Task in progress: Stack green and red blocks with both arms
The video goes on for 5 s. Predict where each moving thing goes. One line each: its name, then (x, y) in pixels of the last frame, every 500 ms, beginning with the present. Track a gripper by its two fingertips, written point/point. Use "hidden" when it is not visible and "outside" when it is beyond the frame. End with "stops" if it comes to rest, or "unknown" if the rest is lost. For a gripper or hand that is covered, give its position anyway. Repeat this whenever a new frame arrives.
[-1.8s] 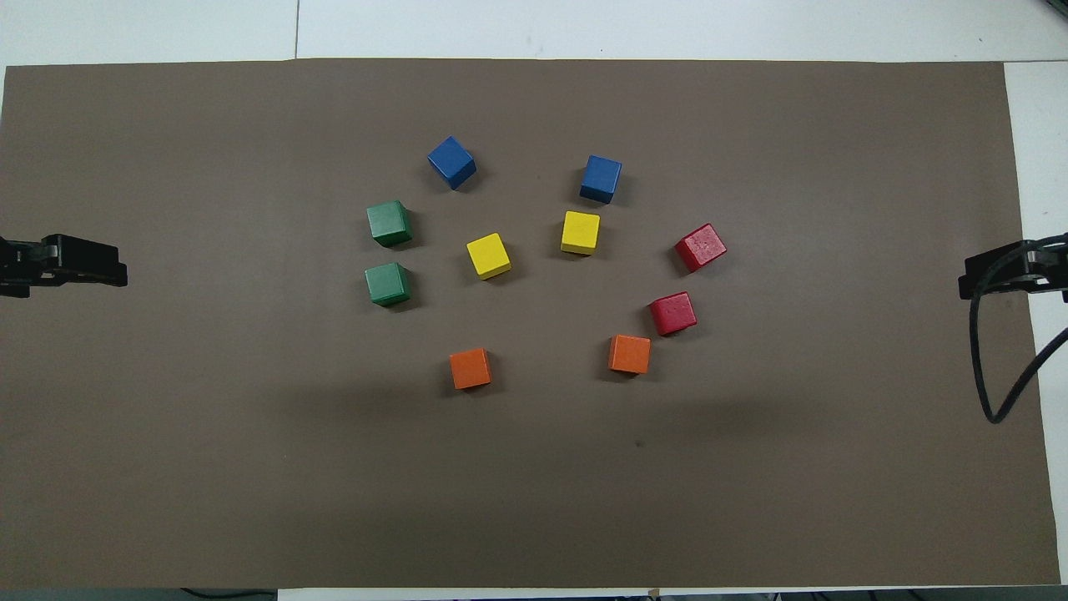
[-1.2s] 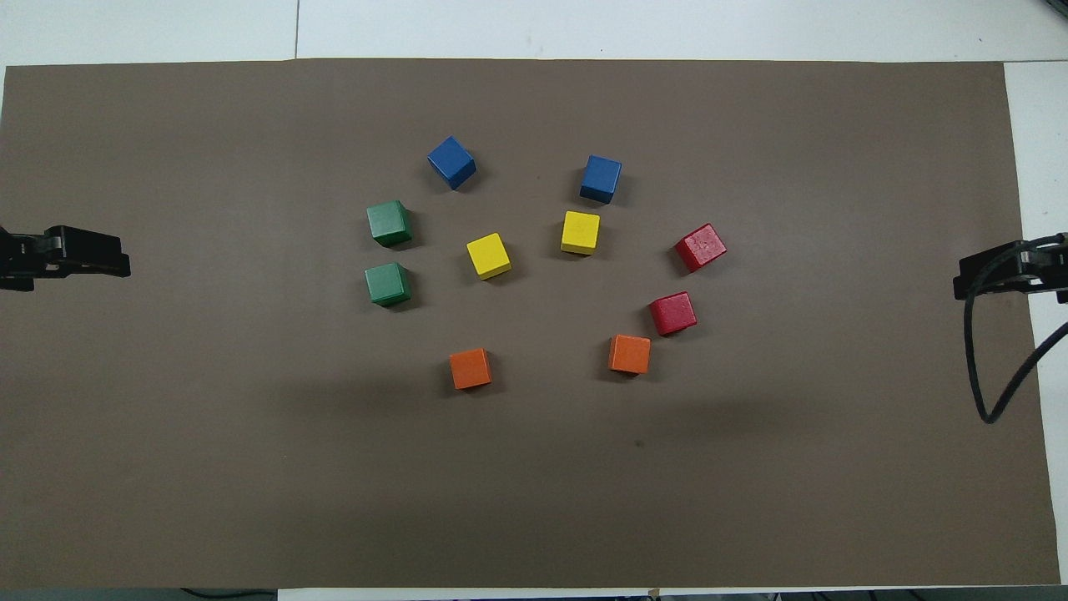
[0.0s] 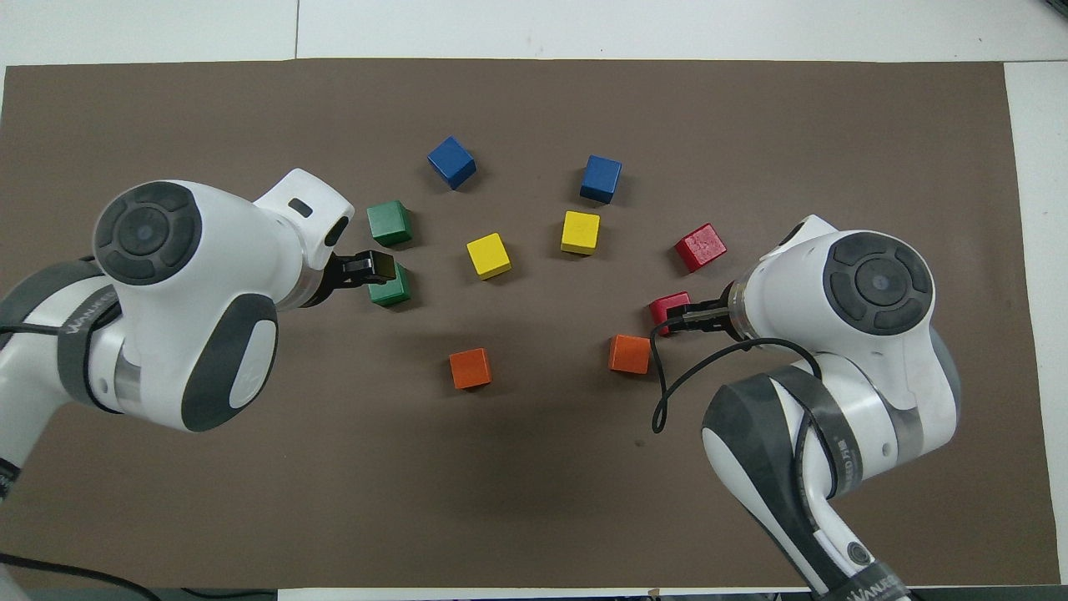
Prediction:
green block: (387, 284) (387, 284) (387, 284) hidden hidden hidden (194, 256) (111, 279) (132, 281) (144, 280) (147, 279)
red block: (673, 312) (673, 312) (673, 312) (673, 312) (672, 313) (699, 294) (787, 246) (859, 239) (858, 251) (854, 257) (848, 260)
robot's left gripper: (376, 272)/(309, 284) (406, 276)/(347, 292) (421, 283)/(364, 298) (423, 281)/(367, 297) (415, 285)/(383, 294) (391, 269)/(358, 278) (189, 268)/(151, 272) (139, 290)/(104, 295) (161, 290)/(128, 292) (165, 287)/(131, 288) (167, 271)/(110, 270)
robot's right gripper: (756, 313)/(687, 319) (735, 303)/(673, 314) (720, 298)/(660, 308) (700, 303)/(642, 315) (695, 309)/(643, 318) (702, 305)/(668, 309) (822, 235)/(784, 239) (880, 241)/(843, 242) (878, 254)/(842, 254) (872, 259)/(838, 259) (867, 260)/(833, 260)

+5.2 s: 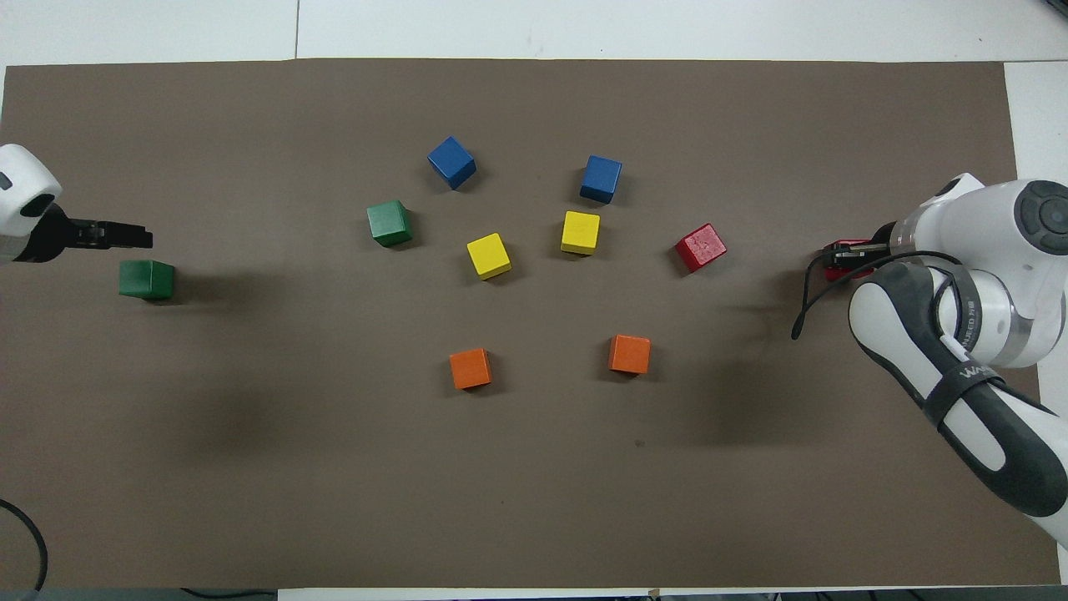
green block: (389, 222) (389, 222) (389, 222) (389, 222) (389, 222) (370, 218) (329, 210) (226, 214) (125, 247) (116, 253) (119, 256)
red block: (701, 247) (701, 247) (701, 247) (701, 247) (701, 247) (701, 247) (701, 247) (702, 246) (783, 209) (851, 210) (870, 229)
robot's left gripper: (143, 239)/(82, 238) (279, 196)/(217, 207) (383, 190)/(323, 199) (397, 191)/(339, 201) (406, 195)/(350, 208) (403, 206)/(371, 213) (383, 193)/(349, 201) (235, 194)/(196, 195) (144, 232)/(107, 230) (137, 242)/(100, 240) (143, 243)/(107, 241)
robot's right gripper: (865, 260)/(831, 260) (872, 259)/(826, 259) (872, 252)/(812, 255) (819, 241)/(757, 246) (747, 249)/(687, 262) (737, 243)/(680, 261) (730, 246)/(675, 264) (717, 251)/(685, 261) (796, 217)/(760, 224) (893, 216)/(854, 219) (885, 239)/(848, 241)

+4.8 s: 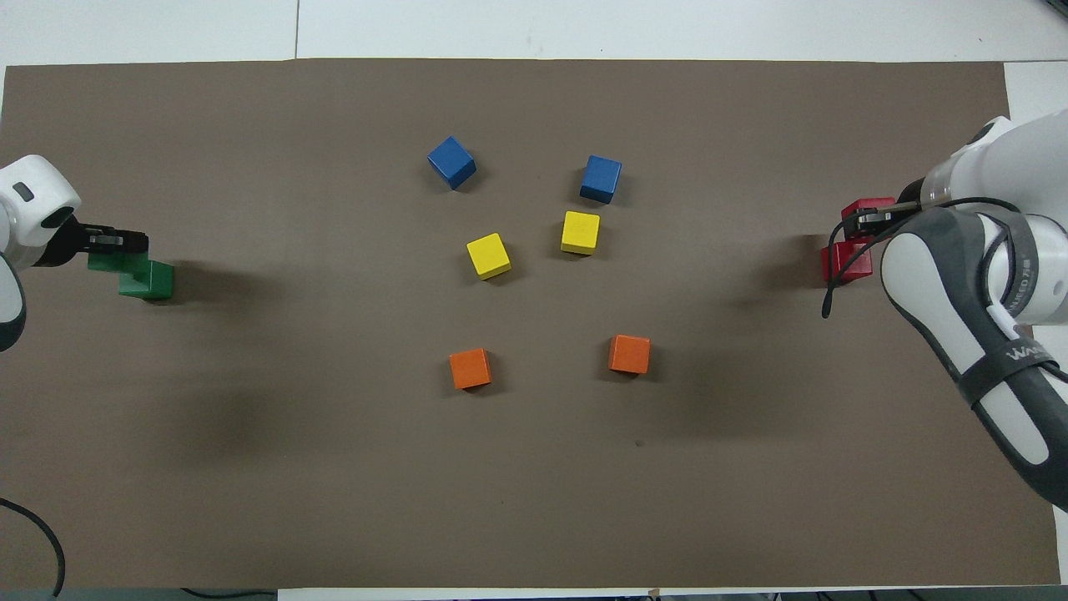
red block: (869, 220) (871, 242) (873, 255) stops
robot's left gripper: (138, 239)/(102, 237) (142, 246)/(106, 243) (142, 253)/(106, 251) (141, 254)/(106, 252) (153, 258)/(96, 256) (136, 244)/(73, 242) (108, 214)/(39, 212) (94, 212)/(13, 215) (69, 248)/outside (90, 271)/outside (95, 292)/(5, 299)
robot's right gripper: (889, 228)/(852, 231) (889, 253)/(852, 254) (890, 265)/(854, 266) (886, 264)/(850, 265) (886, 264)/(850, 266) (901, 263)/(841, 265) (900, 247)/(835, 249) (954, 241)/(871, 246) (1007, 292)/(911, 298) (1008, 281)/(912, 287) (1008, 276)/(913, 282)

